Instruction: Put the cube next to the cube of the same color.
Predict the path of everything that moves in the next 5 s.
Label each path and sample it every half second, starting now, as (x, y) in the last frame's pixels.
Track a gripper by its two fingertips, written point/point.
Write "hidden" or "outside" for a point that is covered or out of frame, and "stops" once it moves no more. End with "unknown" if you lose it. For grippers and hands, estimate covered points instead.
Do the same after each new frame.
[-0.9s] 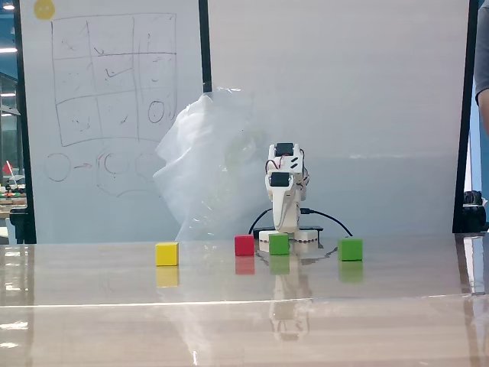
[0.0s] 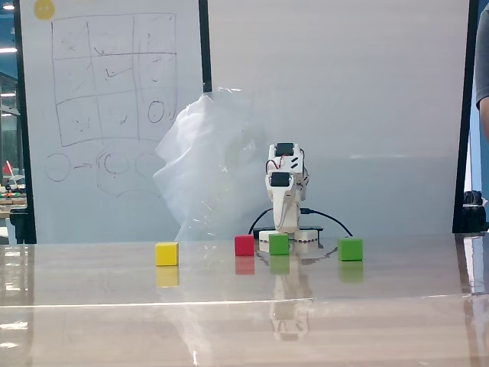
green cube: (279, 244) (279, 244) (279, 244) (279, 244) (279, 244) (279, 244) (280, 241) (283, 199) (307, 187) (321, 201) (323, 224)
white robot gripper: (277, 229)/(278, 228) (275, 209)/(276, 208) (275, 197)/(276, 198) (278, 212)/(278, 219) (280, 236)/(280, 241) (280, 253)/(280, 250) (278, 254)/(279, 250) (282, 210)/(283, 208) (306, 194)/(303, 194) (321, 208)/(316, 208) (323, 231)/(317, 230)

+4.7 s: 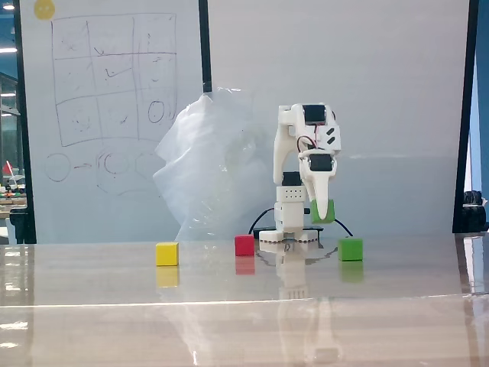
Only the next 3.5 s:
green cube: (322, 212) (323, 231) (328, 246) (334, 249) stops
white robot gripper: (322, 219)/(317, 218) (323, 240)/(318, 238) (329, 255)/(323, 252) (334, 240)/(324, 250) (308, 202)/(302, 209) (288, 197)/(288, 196) (284, 218)/(284, 217) (281, 230)/(282, 229)

